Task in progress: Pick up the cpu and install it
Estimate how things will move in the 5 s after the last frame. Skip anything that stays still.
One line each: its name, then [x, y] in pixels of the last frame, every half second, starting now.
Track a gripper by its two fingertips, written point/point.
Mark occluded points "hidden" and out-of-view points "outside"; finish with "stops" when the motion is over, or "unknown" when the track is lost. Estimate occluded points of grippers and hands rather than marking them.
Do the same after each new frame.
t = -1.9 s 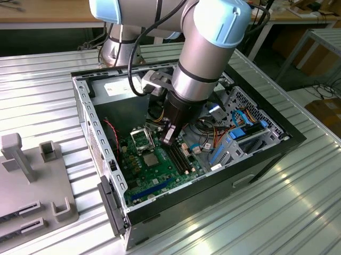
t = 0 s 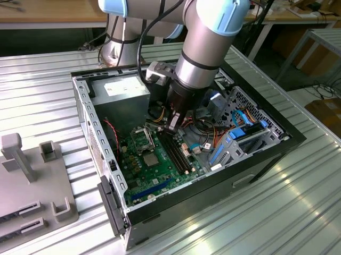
gripper: [169, 137]/[168, 137] [169, 137]/[169, 138] [168, 135]/[168, 135] [168, 135]/[168, 135] [167, 134]/[167, 135] [166, 133]/[166, 134] [164, 131]/[164, 131] [163, 129]/[163, 129] [161, 127]/[161, 127] [159, 127]/[159, 127] [156, 125]/[156, 125]

